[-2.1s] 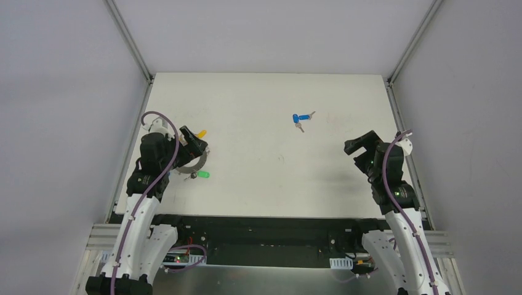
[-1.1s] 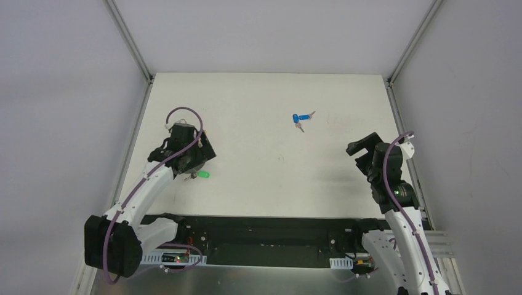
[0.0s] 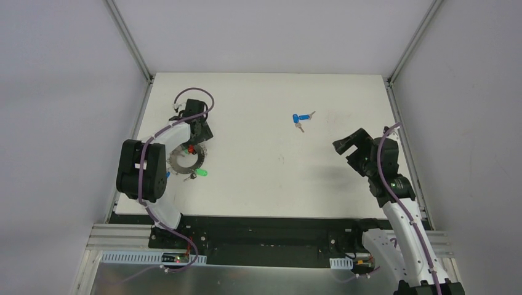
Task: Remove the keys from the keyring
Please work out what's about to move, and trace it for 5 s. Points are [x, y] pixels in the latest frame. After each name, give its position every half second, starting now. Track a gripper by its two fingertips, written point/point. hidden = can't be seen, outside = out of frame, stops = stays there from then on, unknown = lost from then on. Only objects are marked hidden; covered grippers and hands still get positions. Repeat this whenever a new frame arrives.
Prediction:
large metal keyring with colored tagged keys: [187, 157] [199, 149] [227, 151] [227, 153] [226, 153] [226, 153] [232, 154] [256, 159] stops
robot's left gripper: [189, 145]/[205, 138] [210, 134]/[210, 134] [239, 152]/[243, 152] [226, 151]/[241, 151] [224, 159]/[238, 160] [218, 162]/[229, 163] [230, 166]/[230, 166] [249, 166]/[260, 169] [215, 153]/[228, 150] [200, 160]/[213, 155] [199, 163]/[212, 158]
robot's right gripper: [335, 143]/[351, 157] [333, 142]/[349, 157] [330, 142]/[345, 157] [311, 147]/[327, 157] [298, 155]/[315, 162] [297, 153]/[315, 160] [298, 153]/[316, 160] [298, 154]/[315, 161] [274, 166]/[289, 166] [247, 164]/[261, 164] [249, 170]/[261, 171]

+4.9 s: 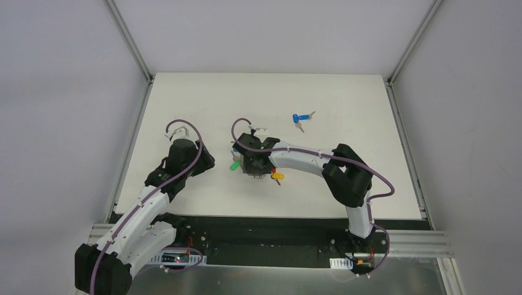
large metal keyring with colored tagged keys: [257, 160] [259, 162] [266, 160] [281, 152] [282, 148] [282, 145] [283, 146] [281, 141] [282, 141] [283, 145] [285, 158]
robot's left gripper: [199, 163]/[212, 158] [199, 163]/[213, 157] [211, 161]/[226, 158] [236, 150]/[247, 152] [247, 149]/[260, 159] [258, 150]/[268, 163] [259, 158]/[268, 170] [256, 151]/[264, 159] [259, 142]/[267, 151] [267, 141]/[269, 144] [263, 149]/[266, 152]
robot's right gripper: [250, 170]/[262, 170] [256, 175]/[256, 175] [271, 153]/[271, 153] [285, 137]/[285, 137] [290, 133]/[290, 133] [290, 128]/[291, 128] [290, 128]/[291, 128] [290, 128]/[290, 128] [289, 128]/[289, 128] [290, 128]/[290, 128] [297, 147]/[297, 147]

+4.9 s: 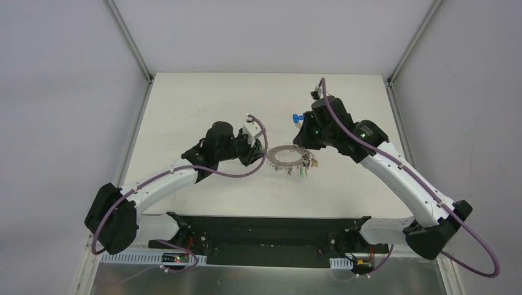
large metal keyring with colored tagged keys: [289, 156] [272, 169] [270, 176] [267, 177] [277, 159] [282, 142] [279, 134] [278, 135] [279, 136] [261, 155] [258, 166]
robot's left gripper: [263, 148]/[265, 152] [261, 156]/[263, 160] [259, 161]/[261, 164] [257, 160]/[259, 164] [256, 156]/[261, 163] [256, 152]/[264, 163] [259, 140]/[267, 154] [264, 136]/[270, 146] [270, 141]/[270, 142] [265, 154]/[266, 154] [257, 162]/[257, 162]
robot's right gripper: [296, 141]/[296, 141] [286, 160]/[300, 159] [272, 168]/[284, 158] [267, 169]/[267, 169] [278, 155]/[278, 155] [282, 137]/[282, 137] [277, 135]/[277, 135] [275, 137]/[275, 136] [277, 137]/[277, 137] [280, 155]/[281, 153] [282, 166]/[286, 158]

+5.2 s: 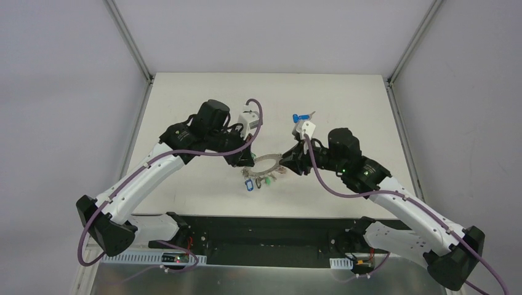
large metal keyring with colored tagged keys: [264, 165] [243, 162] [256, 151] [249, 152] [263, 168] [262, 169] [260, 167] [261, 166] [260, 163] [258, 166] [256, 168]
robot's left gripper: [255, 162]/[256, 162] [248, 153]/[248, 153] [244, 130]/[244, 131] [250, 134]/[250, 135] [255, 141]/[255, 142] stops
robot's right gripper: [279, 162]/[282, 156] [275, 154]/[279, 149] [281, 145]/[285, 141] [277, 140]/[281, 137] [272, 149]/[274, 146] [264, 153]/[264, 149] [258, 152]/[259, 147] [258, 151]/[258, 145] [257, 146]/[258, 140] [255, 150]/[255, 150] [255, 152]/[255, 152]

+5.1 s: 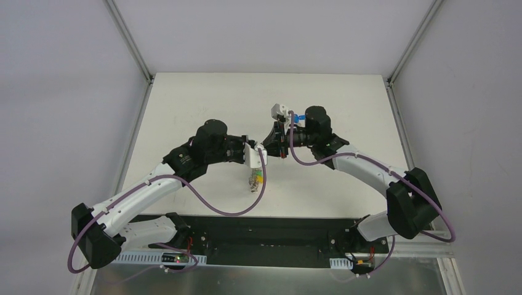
large metal keyring with colored tagged keys: [255, 169] [256, 165] [255, 167] [252, 172] [254, 170] [259, 165] [264, 163] [269, 161] [269, 165] [268, 173] [266, 178]
robot's left gripper: [256, 142]/[256, 143] [253, 140]/[253, 141] [253, 141]/[253, 142] [254, 145]/[254, 146] [253, 147]/[253, 148] [254, 145]/[254, 146] [257, 143]/[257, 144] [260, 145]/[260, 146] [261, 146]/[261, 147] [262, 152]/[262, 153] [262, 156]/[262, 157]
robot's right gripper: [254, 151]/[254, 151] [255, 144]/[255, 144] [255, 148]/[255, 148] [254, 153]/[254, 153] [255, 152]/[255, 152] [259, 147]/[259, 147] [263, 143]/[263, 143] [266, 142]/[266, 142] [268, 146]/[268, 146] [268, 157]/[268, 157] [264, 163]/[264, 163]

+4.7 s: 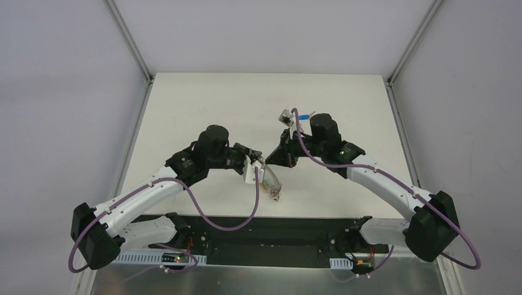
robot's right gripper: [266, 160]/[266, 160] [264, 163]/[264, 163] [263, 166]/[263, 166] [265, 168]/[268, 162] [279, 159]/[284, 153] [270, 161]/[273, 156] [265, 166]/[265, 165] [266, 166]/[266, 166] [266, 162]/[266, 162] stops

